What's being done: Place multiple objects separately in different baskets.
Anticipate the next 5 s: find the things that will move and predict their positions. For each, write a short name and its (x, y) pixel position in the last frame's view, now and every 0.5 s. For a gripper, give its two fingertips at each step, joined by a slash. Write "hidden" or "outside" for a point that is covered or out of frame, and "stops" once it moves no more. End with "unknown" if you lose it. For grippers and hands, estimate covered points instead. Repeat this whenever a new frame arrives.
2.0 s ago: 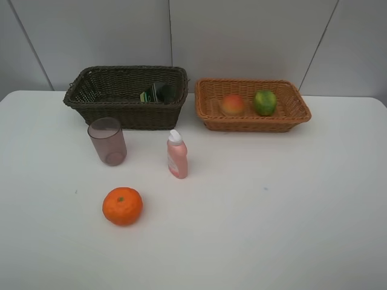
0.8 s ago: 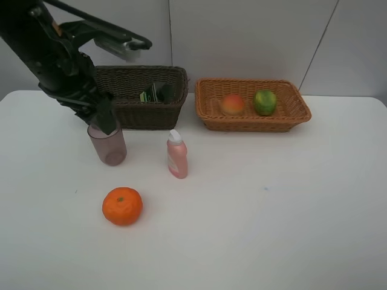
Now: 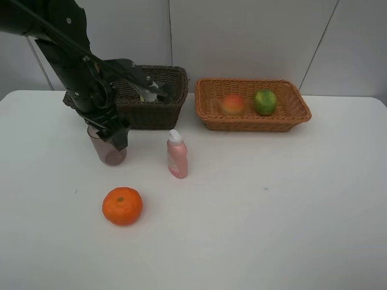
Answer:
translucent purple cup: (108, 141) (108, 141) (108, 141) (108, 141) (108, 142) (108, 143) (108, 141) (104, 122) (100, 69) (98, 55) (108, 77)
black robot gripper: (120, 150)/(111, 134) (126, 158)/(115, 141) (127, 161)/(117, 144) (126, 169)/(116, 152) (123, 166)/(116, 154) (120, 164)/(116, 156) (120, 160)/(116, 154) (120, 139)/(114, 135) (120, 82)/(114, 81) (118, 70)/(112, 68) (123, 87)/(117, 85)

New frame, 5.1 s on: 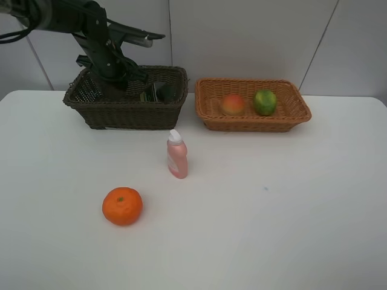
translucent purple cup: (111, 83) (119, 89) stops
black robot gripper: (124, 91)/(119, 89) (133, 92)/(127, 91) (133, 79)/(102, 73) (156, 99)/(122, 91) (178, 120)/(139, 113) (191, 135)/(149, 138) (199, 139)/(160, 147) (197, 152)/(159, 159) (191, 158)/(164, 163) (186, 159)/(169, 162) (186, 157)/(169, 159)

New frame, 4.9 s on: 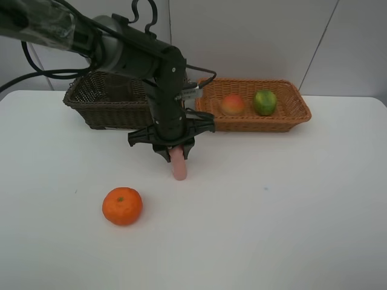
translucent purple cup: (119, 90) (119, 90) (119, 90) (119, 90) (119, 90) (119, 90) (112, 90) (100, 91) hidden hidden hidden
pink bottle with white cap: (177, 156) (177, 144) (152, 114) (137, 74) (142, 73) (142, 88) (136, 99) (132, 101) stops
black robot gripper: (186, 159)/(169, 162) (186, 148)/(169, 150) (163, 116)/(146, 117) (148, 76)/(131, 77) (154, 79)/(137, 75) (153, 93)/(138, 88) (158, 95)/(132, 87) (156, 88)/(128, 80) (146, 137)/(124, 124) (137, 186)/(121, 168) (133, 204)/(120, 184)

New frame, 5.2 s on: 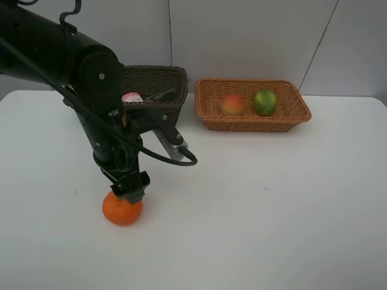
orange: (122, 206) (122, 206) (122, 206) (122, 206) (123, 207) (125, 198) (167, 139) (214, 88) (234, 71) (227, 84) (223, 92)
black robot gripper: (133, 204)/(120, 185) (126, 224)/(119, 197) (125, 227)/(119, 198) (124, 229)/(119, 199) (124, 228)/(120, 199) (128, 220)/(122, 190) (178, 153)/(160, 131) (226, 99)/(205, 81) (241, 90)/(226, 65) (231, 105)/(222, 76) (228, 112)/(219, 83)

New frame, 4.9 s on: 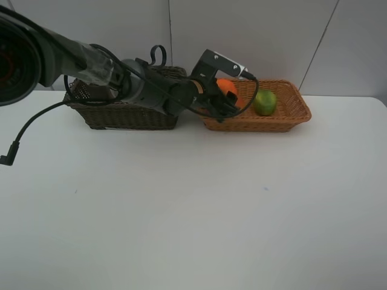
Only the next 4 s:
orange: (224, 91) (221, 96) (215, 103) (215, 107) stops
black robot gripper: (227, 112)/(220, 84) (228, 114)/(219, 80) (230, 108)/(219, 74) (206, 87)/(192, 62) (110, 65)/(98, 45) (21, 70)/(9, 51) outside outside outside

